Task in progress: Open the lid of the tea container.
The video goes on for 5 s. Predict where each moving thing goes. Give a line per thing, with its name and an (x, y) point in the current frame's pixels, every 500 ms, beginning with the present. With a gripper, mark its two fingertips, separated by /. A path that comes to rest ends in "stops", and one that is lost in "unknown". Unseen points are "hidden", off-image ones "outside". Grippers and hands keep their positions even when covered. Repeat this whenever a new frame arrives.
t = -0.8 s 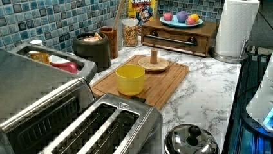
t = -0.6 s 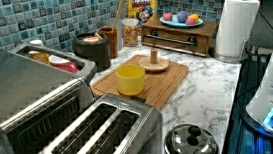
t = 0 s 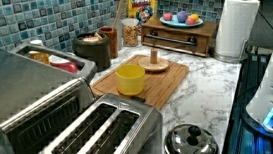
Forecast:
black two-finger gripper: outside (138, 23)/(151, 17) (142, 25)/(161, 22) (143, 33)/(165, 30) (142, 43)/(164, 39) (142, 52)/(162, 49) (142, 59)/(161, 56) (142, 62)/(161, 58) (142, 64)/(160, 61) (148, 63)/(158, 60) (148, 60)/(157, 58)

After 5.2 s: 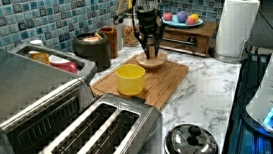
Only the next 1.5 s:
round wooden lid with peg handle: (152, 57) (134, 38) (128, 11) (130, 2)
black two-finger gripper: (148, 59)/(156, 57) (131, 39)/(139, 37) (124, 11)/(134, 9) outside

